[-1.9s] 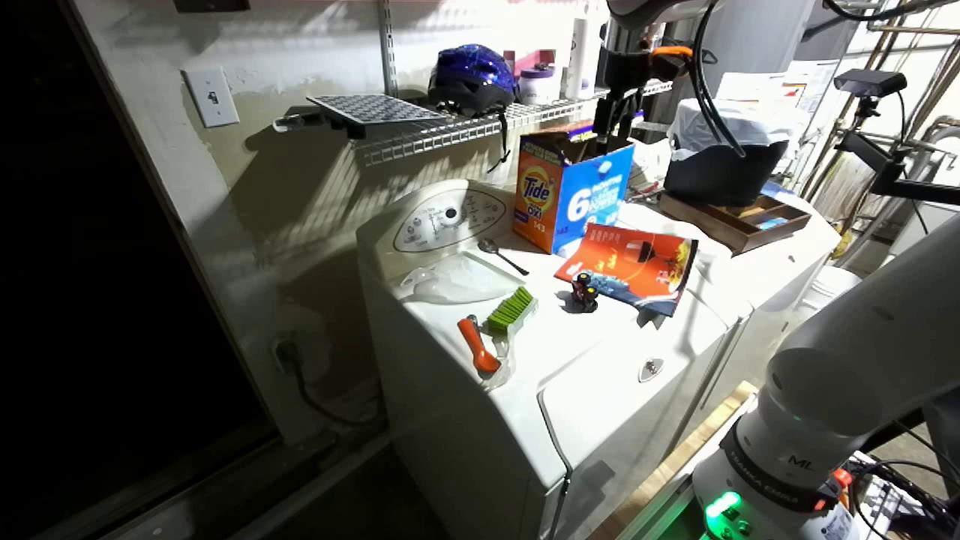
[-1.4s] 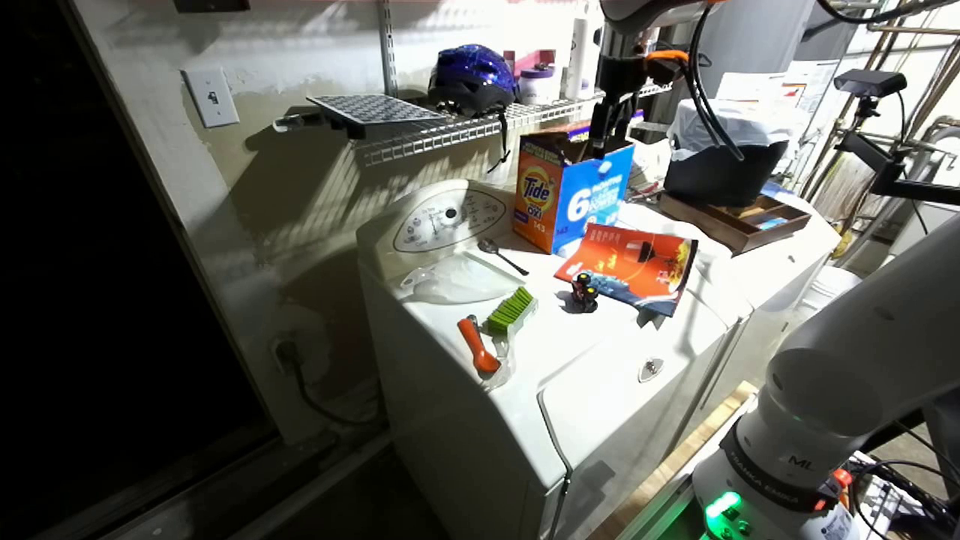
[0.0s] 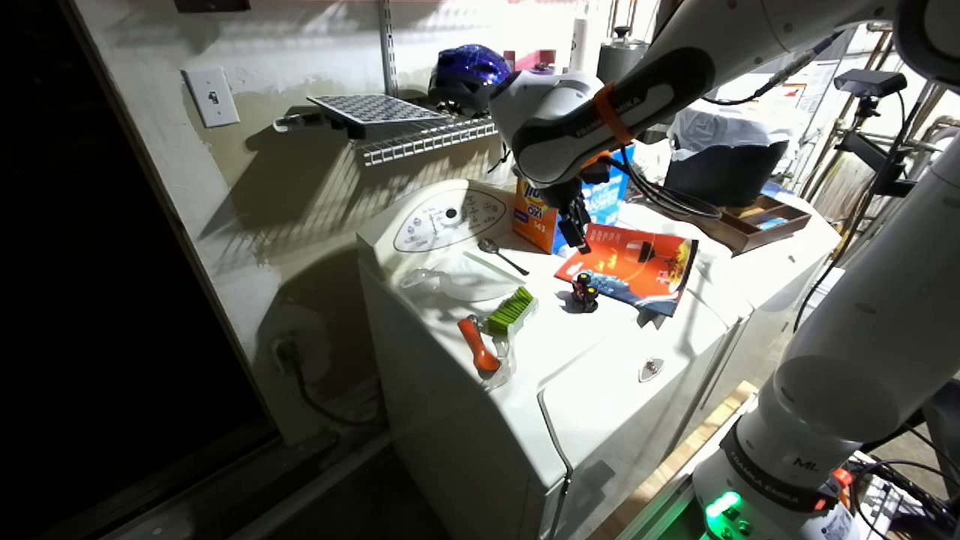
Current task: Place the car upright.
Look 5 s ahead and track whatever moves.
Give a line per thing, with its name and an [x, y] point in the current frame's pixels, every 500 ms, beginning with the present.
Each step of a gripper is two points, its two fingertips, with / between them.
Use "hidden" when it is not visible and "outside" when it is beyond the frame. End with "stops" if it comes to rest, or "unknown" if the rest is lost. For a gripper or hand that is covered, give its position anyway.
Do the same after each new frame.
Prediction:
small toy monster truck: [583, 291] [583, 291] [583, 291] [583, 289] [582, 287] [576, 282] [567, 286] [552, 293] [548, 301] [547, 309] [546, 314]
gripper: [587, 222]/[587, 250] [588, 233]/[587, 260] [580, 255]/[580, 281] [583, 271]/[583, 296] [584, 274]/[581, 298] [586, 281]/[584, 296] [576, 285]/[572, 296] [557, 296]/[554, 301] [553, 311]/[550, 309] [565, 308]/[557, 298] [569, 296]/[557, 285]

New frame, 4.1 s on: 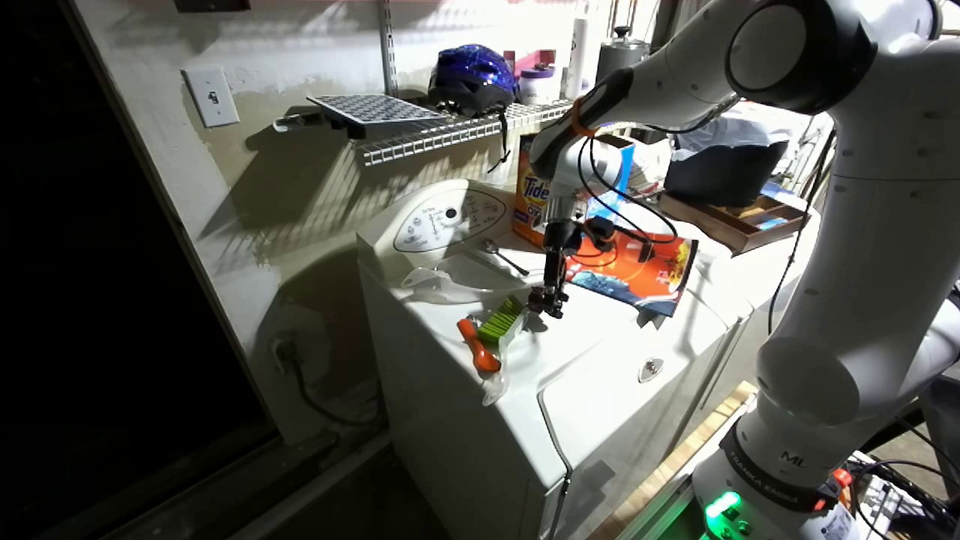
gripper: [554, 312]/[551, 308] [568, 304]/[558, 293] [569, 291]/[557, 283] [570, 281]/[558, 278] [583, 282]/[569, 280] [573, 278]/[556, 279] [555, 284]/[533, 290] [558, 285]/[538, 299] [552, 295]/[538, 307] stops

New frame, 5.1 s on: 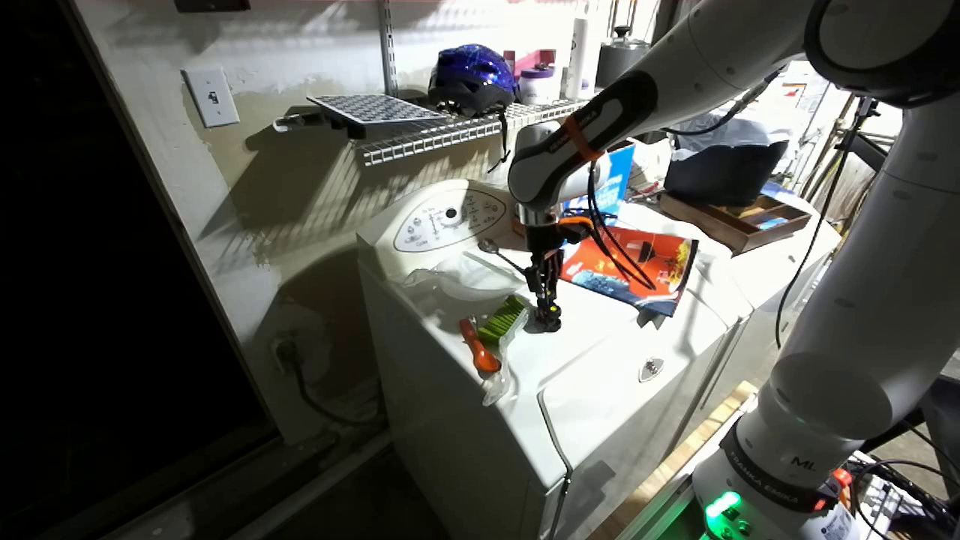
small toy monster truck: [547, 312] [542, 299] [533, 288] [528, 284] [533, 287] [540, 276] [547, 278] [545, 283] [542, 282] [532, 281] [531, 284]
gripper: [553, 298]/[545, 306] [551, 279]/[544, 287] [535, 273]/[529, 280] [531, 270]/[527, 277] [535, 273]/[531, 281] [546, 263]/[541, 270] [556, 268]/[550, 274] [555, 275]/[548, 280] [551, 273]/[544, 279] [541, 272]/[535, 278] [536, 276]/[531, 282]

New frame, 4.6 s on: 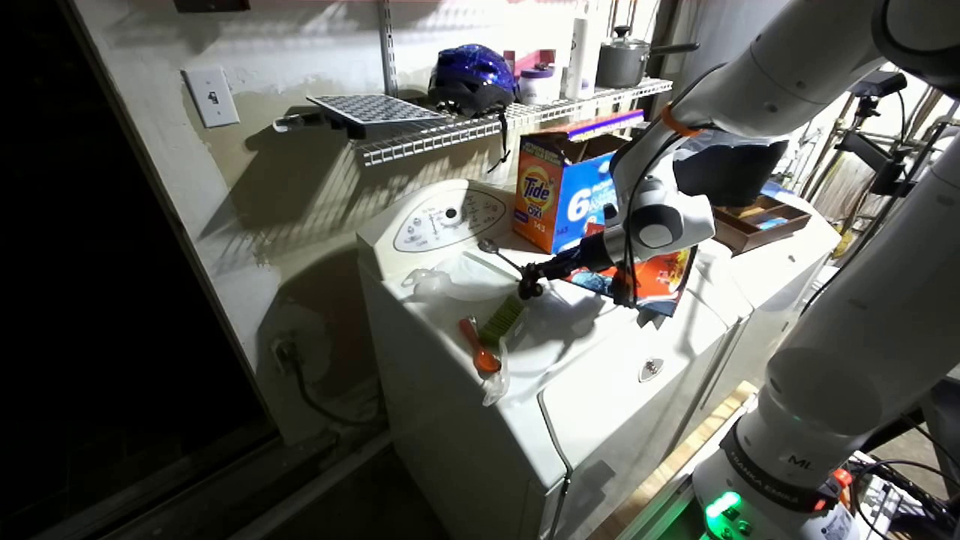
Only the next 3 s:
gripper: [539, 272]/[533, 278] [536, 276]/[531, 283] [546, 278]/[538, 288] [562, 274]/[551, 292] [564, 274]/[555, 293] [569, 281]/[561, 300] [582, 258]/[571, 278]

